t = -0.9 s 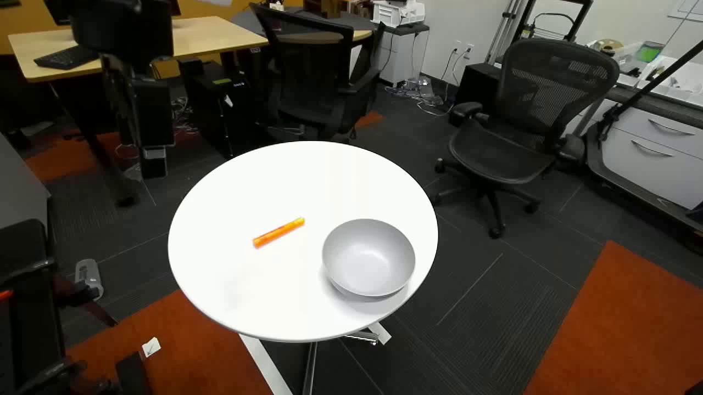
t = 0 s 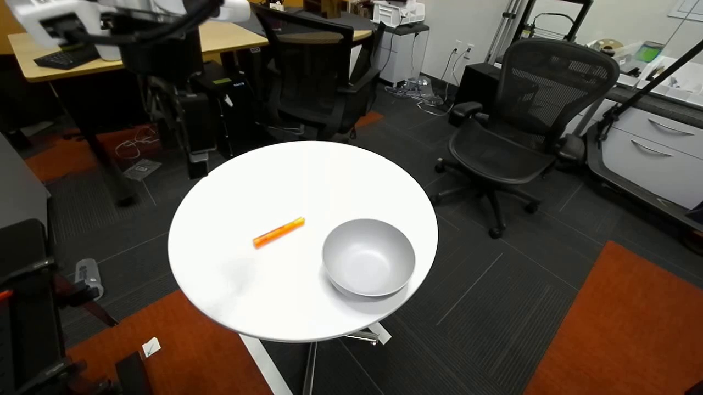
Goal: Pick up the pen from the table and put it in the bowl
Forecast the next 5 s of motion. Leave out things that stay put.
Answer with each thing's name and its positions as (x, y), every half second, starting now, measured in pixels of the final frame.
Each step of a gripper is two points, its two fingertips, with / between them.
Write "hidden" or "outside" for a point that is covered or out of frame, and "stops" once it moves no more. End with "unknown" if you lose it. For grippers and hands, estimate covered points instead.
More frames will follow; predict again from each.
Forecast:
orange pen: (279, 233) (279, 233) (279, 233) (279, 233) (279, 233) (279, 233) (283, 226) (289, 216) (295, 206) (312, 185) (330, 179)
gripper: (202, 175)/(175, 150) (253, 197)/(224, 177) (273, 215)/(246, 196) (285, 223)/(260, 202) (290, 229)/(266, 208) (295, 235)/(271, 214) (293, 234)/(282, 223) (292, 230)/(287, 225) (305, 208)/(300, 203) (323, 180)/(318, 176) (346, 176)/(340, 171)

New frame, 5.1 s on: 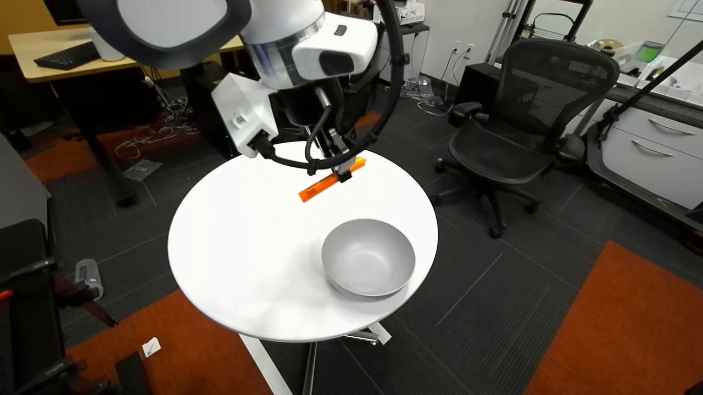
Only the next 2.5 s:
orange pen: (333, 179) (341, 188) (353, 217) (366, 232) (368, 271) (369, 273)
gripper: (347, 178)/(341, 172) (357, 191)/(352, 183) (365, 220)/(362, 212) (378, 234)/(375, 225) (388, 245)/(376, 214) (392, 247)/(378, 210)

